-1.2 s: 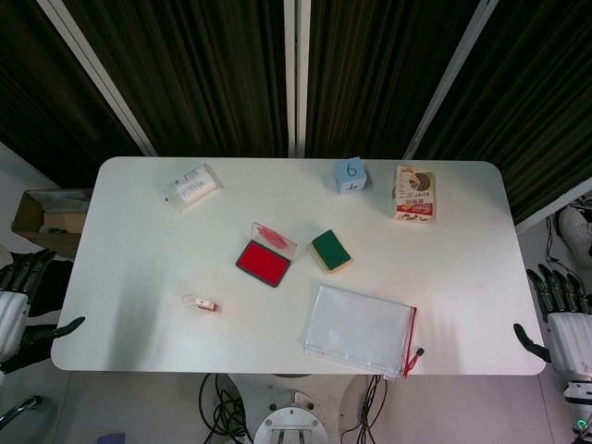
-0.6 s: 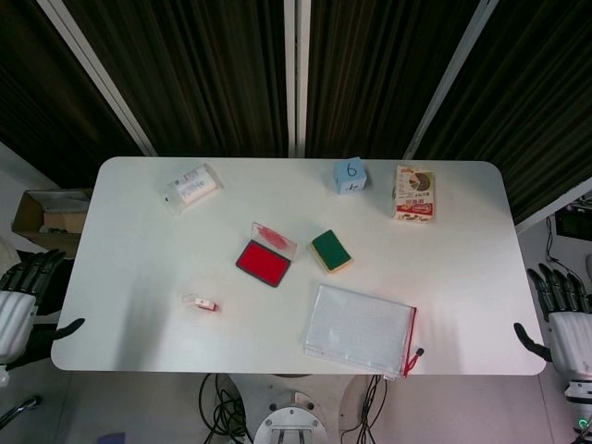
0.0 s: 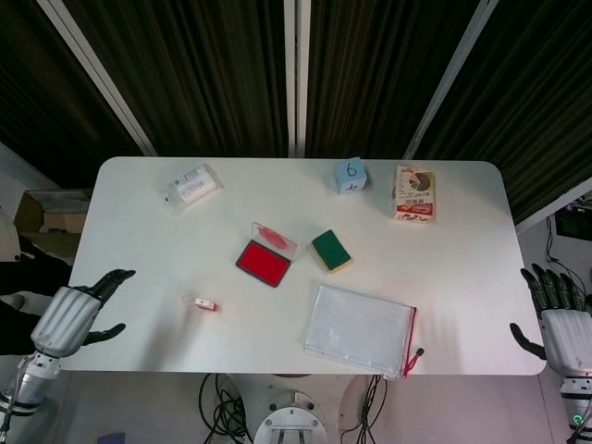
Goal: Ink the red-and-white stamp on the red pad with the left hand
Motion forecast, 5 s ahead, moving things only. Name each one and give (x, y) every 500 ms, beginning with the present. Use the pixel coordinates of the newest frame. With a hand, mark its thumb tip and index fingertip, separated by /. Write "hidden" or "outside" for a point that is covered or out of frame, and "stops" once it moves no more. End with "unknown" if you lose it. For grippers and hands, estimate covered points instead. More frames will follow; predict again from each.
red-and-white stamp: (205, 304) (205, 304) (205, 304) (205, 304) (206, 304) (206, 303) (211, 291) (238, 269) (257, 256) stops
left robot hand: (125, 326)/(135, 272) (175, 326)/(195, 283) (201, 309)/(215, 287) (204, 308)/(213, 293) (206, 307)/(212, 297) (207, 306)/(211, 298) (211, 296)/(213, 285) (241, 273)/(240, 262) (259, 261)/(259, 249) stops
right robot hand: (512, 324)/(522, 269) (524, 323)/(540, 268) (526, 326)/(540, 270) (526, 325)/(540, 269) (526, 325)/(539, 270) (525, 325)/(538, 270) (524, 323)/(537, 269) (525, 325)/(537, 271) (528, 325)/(540, 270) stops

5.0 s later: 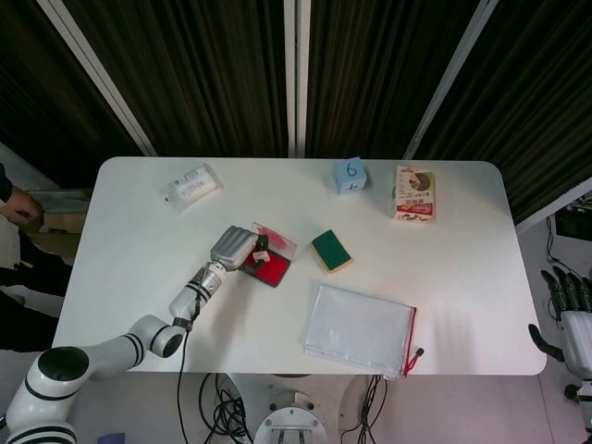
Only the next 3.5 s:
red-and-white stamp: (261, 256) (209, 255) (175, 286) (177, 297) stops
left robot hand: (264, 261)/(263, 249) (211, 259)/(211, 248) (175, 291)/(175, 281) (176, 301)/(176, 292) (179, 303)/(179, 293) (179, 304)/(182, 292) (168, 304)/(175, 281) (153, 302)/(161, 267)
right robot hand: (530, 325)/(542, 270) (524, 322)/(534, 268) (518, 325)/(527, 270) (517, 326)/(526, 272) (518, 326)/(527, 272) (519, 326)/(528, 272) (521, 325)/(531, 271) (524, 325)/(535, 270)

